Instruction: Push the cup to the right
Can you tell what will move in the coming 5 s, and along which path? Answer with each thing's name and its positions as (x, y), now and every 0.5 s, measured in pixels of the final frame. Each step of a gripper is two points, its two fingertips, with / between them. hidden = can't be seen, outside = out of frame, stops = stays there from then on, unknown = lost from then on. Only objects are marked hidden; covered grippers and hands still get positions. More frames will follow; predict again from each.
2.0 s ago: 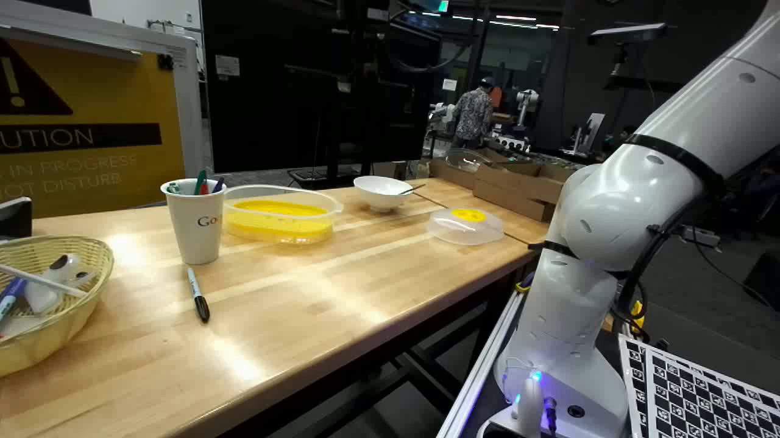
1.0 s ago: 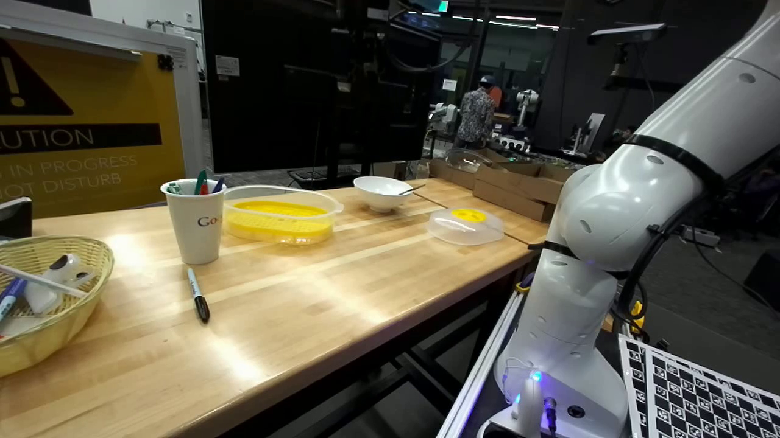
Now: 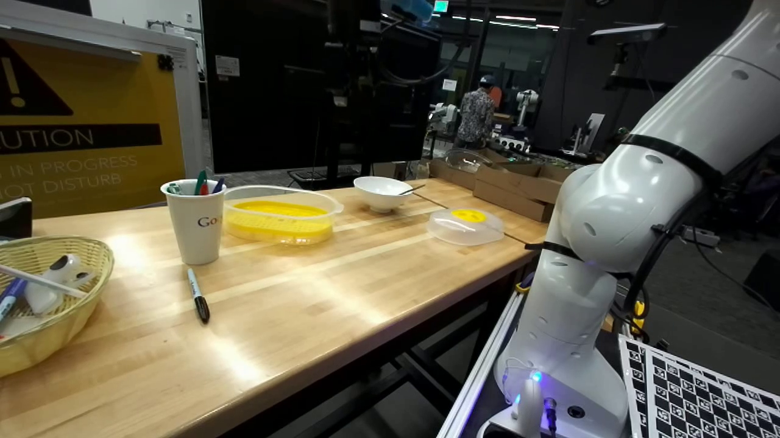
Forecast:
black robot gripper: (340, 127)/(395, 125) (327, 125)/(382, 124) (315, 124)/(371, 123) (307, 124)/(364, 123) (301, 132)/(359, 130) (299, 146)/(356, 143) (280, 149)/(338, 144) (248, 143)/(307, 135) (222, 125)/(285, 115) (204, 119)/(269, 109) (188, 115)/(256, 106)

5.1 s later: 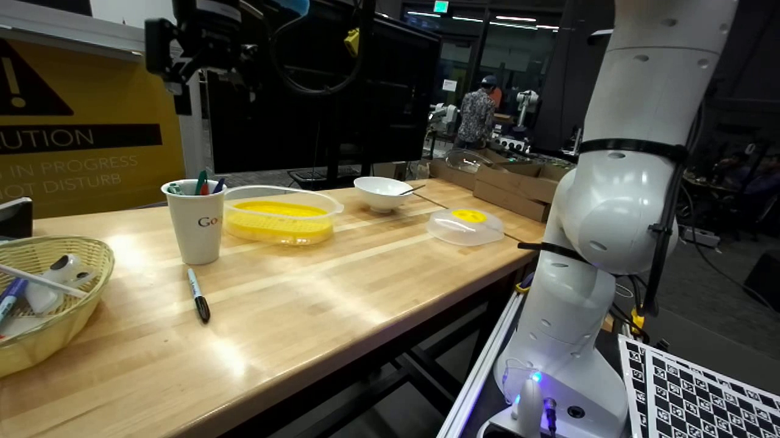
black robot gripper: (184, 114)/(252, 106) (189, 111)/(256, 104) (184, 119)/(251, 112) (187, 127)/(253, 120) (190, 134)/(255, 128) (195, 148)/(257, 142) (195, 160)/(255, 154) (194, 170)/(252, 164) (192, 179)/(248, 174) (193, 184)/(248, 179) (195, 187)/(249, 182)

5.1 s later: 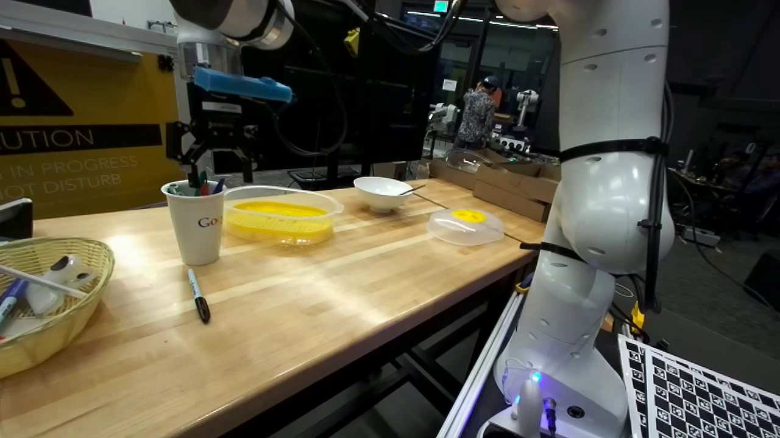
white paper cup with markers: (196, 221) (196, 221) (197, 221) (199, 222) (201, 223) (201, 223) (201, 223) (203, 222) (209, 220) (214, 217) (219, 215)
black robot gripper: (195, 187)/(249, 183) (197, 188)/(248, 183) (204, 190)/(243, 187) (220, 192)/(232, 191) (222, 191)/(229, 190) (222, 191)/(229, 190) (222, 191)/(229, 190) (224, 191)/(231, 190) (229, 190)/(236, 189) (234, 189)/(241, 187) (239, 187)/(246, 186)

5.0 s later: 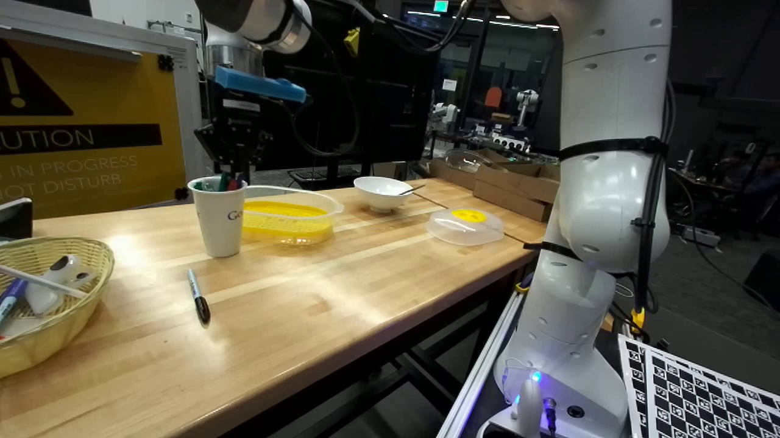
white paper cup with markers: (219, 215) (222, 214) (224, 213) (227, 212) (234, 209) (241, 207) (248, 204) (255, 202) (260, 200) (264, 199) (266, 198)
clear and yellow plastic container: (282, 214) (283, 214) (284, 213) (285, 213) (290, 211) (295, 210) (299, 209) (304, 207) (309, 206) stops
black robot gripper: (239, 187)/(246, 186) (241, 187)/(249, 185) (244, 186)/(251, 184) (247, 185)/(254, 184) (253, 183)/(260, 182) (258, 182)/(266, 181) (265, 180)/(272, 179) (271, 178)/(278, 177) (276, 177)/(283, 176) (280, 176)/(287, 175) (282, 176)/(289, 175)

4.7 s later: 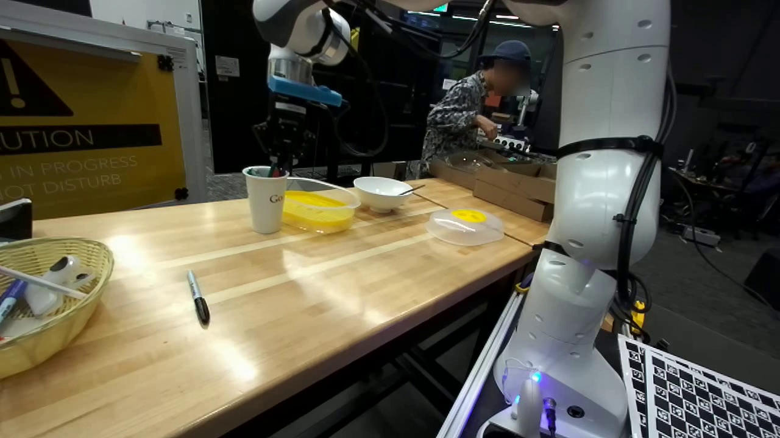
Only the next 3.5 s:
black robot gripper: (282, 176)/(289, 175) (282, 176)/(290, 175) (279, 176)/(294, 176) (268, 172)/(304, 173) (262, 160)/(312, 162) (273, 150)/(321, 152) (283, 140)/(329, 142) (290, 133)/(335, 135)

